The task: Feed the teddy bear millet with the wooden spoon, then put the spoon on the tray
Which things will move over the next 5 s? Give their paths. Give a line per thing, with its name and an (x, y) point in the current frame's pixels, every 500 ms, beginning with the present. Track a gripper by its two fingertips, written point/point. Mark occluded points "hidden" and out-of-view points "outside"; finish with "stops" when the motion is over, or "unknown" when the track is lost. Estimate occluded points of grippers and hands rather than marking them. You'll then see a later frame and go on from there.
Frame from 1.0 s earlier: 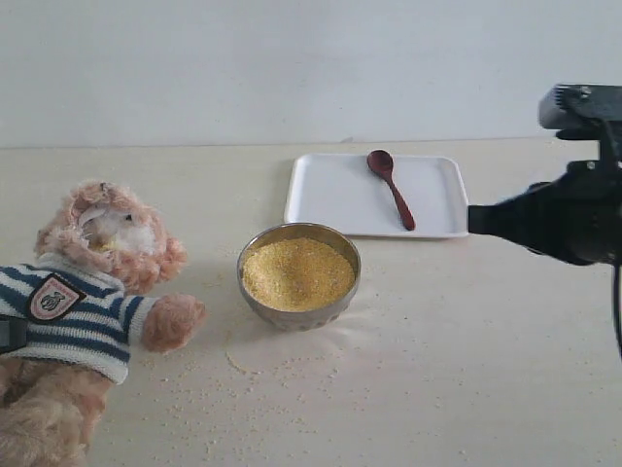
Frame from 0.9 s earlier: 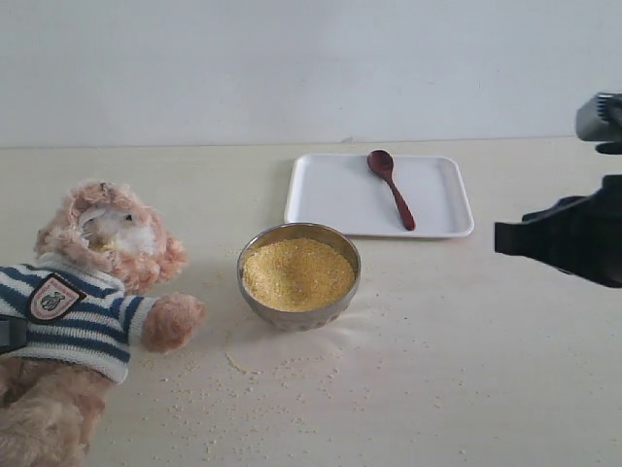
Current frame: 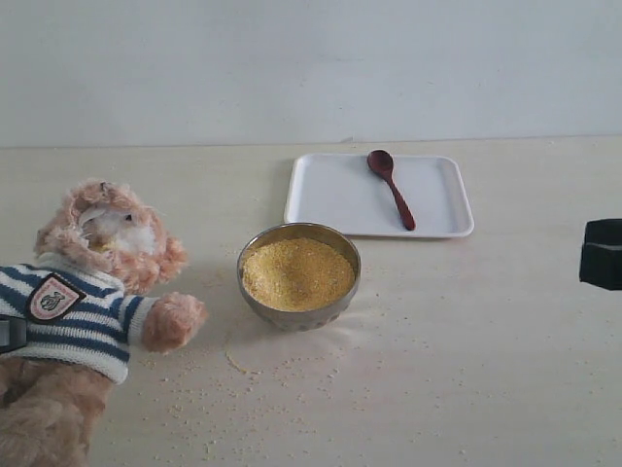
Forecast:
teddy bear in striped sweater: (80, 325) (80, 325) (80, 325) (80, 325) (80, 326) (81, 333) (90, 338) (92, 341) (84, 341) stops
left gripper: (25, 333)/(23, 350) (25, 333)/(23, 350) (25, 333)/(23, 350) (25, 333)/(23, 350) (27, 333)/(25, 351) (39, 333)/(36, 352) (68, 332)/(59, 351) (57, 317)/(44, 346) (23, 297)/(6, 336) outside outside

